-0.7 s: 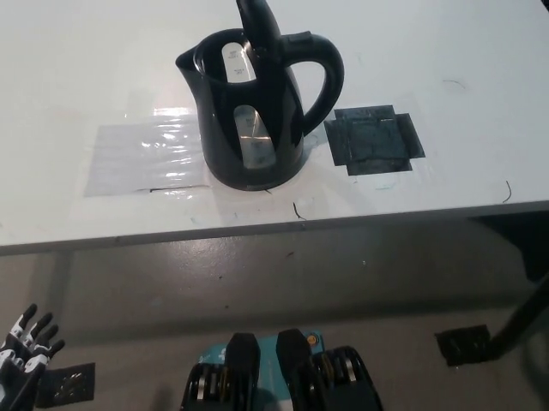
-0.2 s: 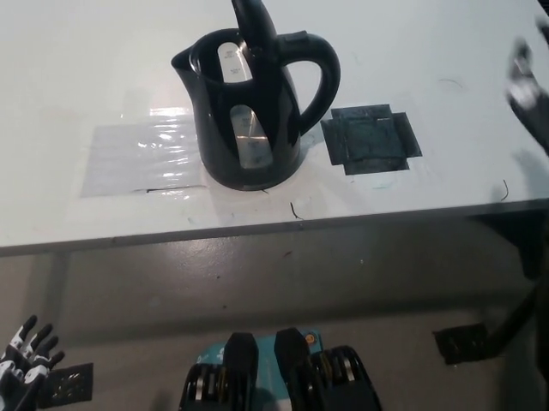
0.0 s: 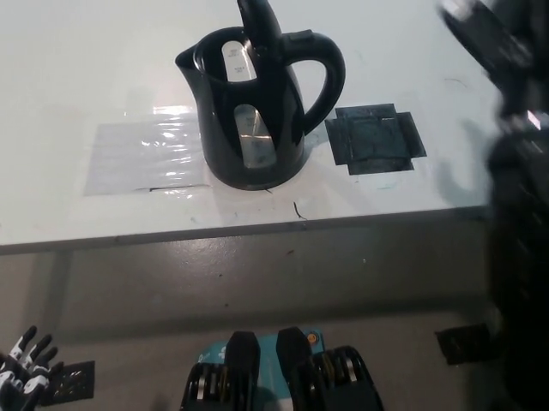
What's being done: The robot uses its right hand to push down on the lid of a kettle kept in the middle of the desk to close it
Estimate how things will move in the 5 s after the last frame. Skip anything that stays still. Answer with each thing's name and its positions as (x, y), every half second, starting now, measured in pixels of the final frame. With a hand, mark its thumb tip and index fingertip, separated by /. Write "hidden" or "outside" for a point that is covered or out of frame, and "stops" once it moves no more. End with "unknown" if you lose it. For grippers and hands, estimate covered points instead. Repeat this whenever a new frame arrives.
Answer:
black kettle lid: (258, 19) hidden hidden (258, 19) (258, 19) hidden (258, 19) (251, 26) (236, 45) (236, 47) (237, 51)
left robot hand: (61, 365)/(33, 329) (71, 370)/(40, 340) (80, 374)/(46, 351) (80, 376)/(52, 360) (76, 385)/(51, 366) (79, 406)/(50, 371) (79, 406)/(50, 371) (84, 406)/(55, 370) (96, 405)/(70, 368) (98, 398)/(71, 360) (95, 388)/(69, 348)
right robot hand: (439, 0)/(472, 0) outside outside (139, 0)/(180, 0) outside outside outside outside (194, 0)/(230, 0) (197, 0)/(228, 0) (199, 0)/(225, 0)

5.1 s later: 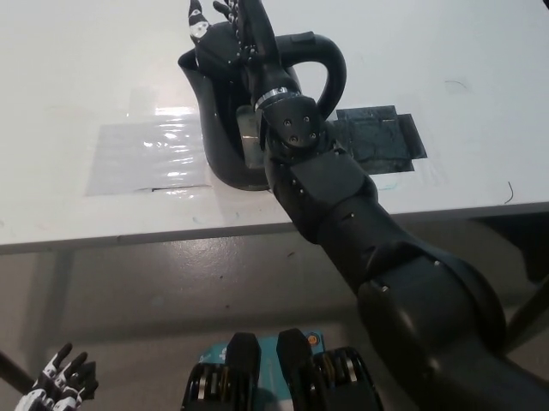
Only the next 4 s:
left robot hand: (96, 384)/(70, 346) (95, 379)/(70, 342) (90, 382)/(67, 343) (84, 385)/(62, 346) (84, 384)/(61, 347) (77, 382)/(56, 343) (64, 380)/(44, 337) (64, 371)/(40, 331) (70, 362)/(40, 325)
right robot hand: (195, 0)/(223, 0) (186, 10)/(220, 0) (183, 11)/(220, 0) (195, 3)/(226, 0) (279, 35)/(310, 0) (406, 109)/(440, 49) (513, 208)/(543, 155) (517, 251)/(545, 210) (515, 253)/(547, 223)

